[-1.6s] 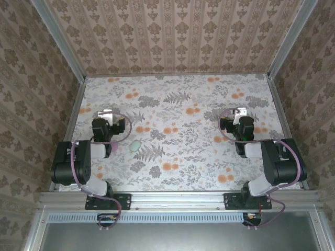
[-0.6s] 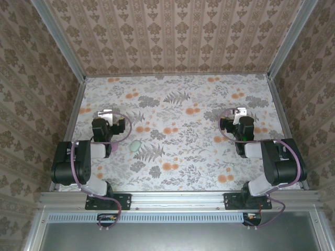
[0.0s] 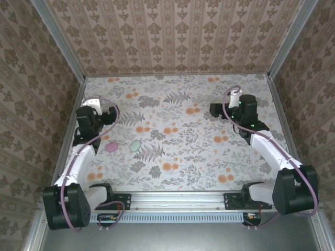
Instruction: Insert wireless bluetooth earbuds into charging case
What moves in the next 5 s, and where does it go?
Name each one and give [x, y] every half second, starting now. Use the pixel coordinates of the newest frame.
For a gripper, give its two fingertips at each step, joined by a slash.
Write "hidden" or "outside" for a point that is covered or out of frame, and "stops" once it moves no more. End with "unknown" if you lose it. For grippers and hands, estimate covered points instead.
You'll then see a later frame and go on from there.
mint green earbud charging case: [135, 146] [135, 146] [135, 146] [135, 146] [135, 146] [148, 139] [163, 131] [176, 124] stops
robot's left gripper: [97, 108]/[114, 106] [125, 134]/[137, 132] [130, 143]/[141, 144] [131, 145]/[140, 147] [136, 146]/[143, 149] [140, 145]/[146, 148] [165, 123]/[169, 129] [174, 121]/[176, 128] stops
robot's right gripper: [212, 104]/[228, 102] [201, 115]/[216, 112] [206, 118]/[223, 115] [210, 120]/[228, 118] [211, 120]/[229, 119] [210, 121]/[227, 122] [197, 117]/[205, 121] [184, 119]/[189, 123] [178, 119]/[182, 124] [174, 121]/[177, 125] [174, 121]/[176, 123]

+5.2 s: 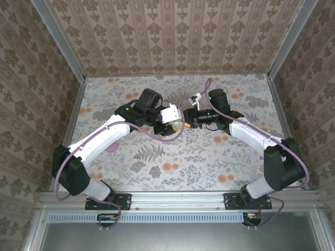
mint green earbud charging case: [176, 122] [182, 108] [185, 97] [185, 93] [185, 93] [184, 94] [182, 96] stops
robot's left gripper: [173, 118]/[176, 129] [165, 108]/[171, 118] [164, 91]/[169, 100] [178, 88]/[180, 100] [181, 88]/[183, 101] [180, 90]/[183, 103] [180, 91]/[182, 104] [181, 89]/[183, 102] stops
robot's right gripper: [176, 120]/[178, 121] [185, 107]/[186, 109] [190, 95]/[190, 97] [191, 92]/[190, 95] [190, 92]/[189, 95] [189, 93]/[189, 95] [187, 95]/[186, 97] stops

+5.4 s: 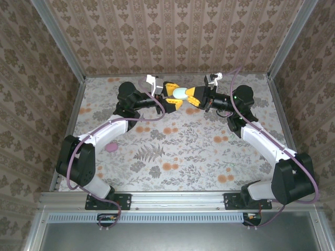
mint green earbud charging case: [181, 94] [181, 94] [182, 96] [185, 102] [185, 102] [184, 101] [184, 96] stops
robot's left gripper: [182, 89]/[183, 100] [182, 91]/[183, 100] [184, 95]/[184, 102] [185, 101]/[185, 108] [185, 103]/[185, 108] [185, 97]/[185, 109] [183, 91]/[184, 103] [185, 93]/[185, 103] [185, 93]/[185, 103] stops
robot's right gripper: [186, 93]/[186, 95] [186, 93]/[186, 95] [186, 94]/[186, 98] [186, 98]/[187, 103] [188, 102]/[189, 105] [189, 100]/[189, 102] [189, 95]/[189, 97] [189, 95]/[188, 97] [189, 95]/[188, 98] [189, 96]/[188, 99] [191, 96]/[191, 102]

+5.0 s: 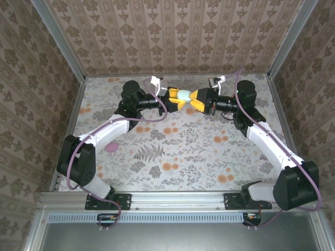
robot's right gripper: [191, 96]/[191, 102] [195, 101]/[201, 102] [191, 105]/[200, 101] [191, 103]/[201, 100] [193, 101]/[202, 100] [191, 101]/[199, 101] [190, 103]/[197, 102] [190, 101]/[197, 101] [190, 100]/[197, 100] stops

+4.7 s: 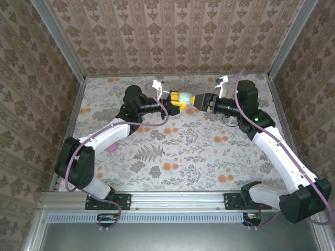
robot's right gripper: [191, 99]/[198, 99] [192, 98]/[199, 99] [191, 103]/[197, 102] [189, 102]/[196, 101] [191, 95]/[198, 95] [194, 88]/[199, 93] [192, 99]/[198, 103] [189, 93]/[192, 99] [188, 92]/[190, 98] [188, 95]/[189, 99] [188, 96]/[189, 99]

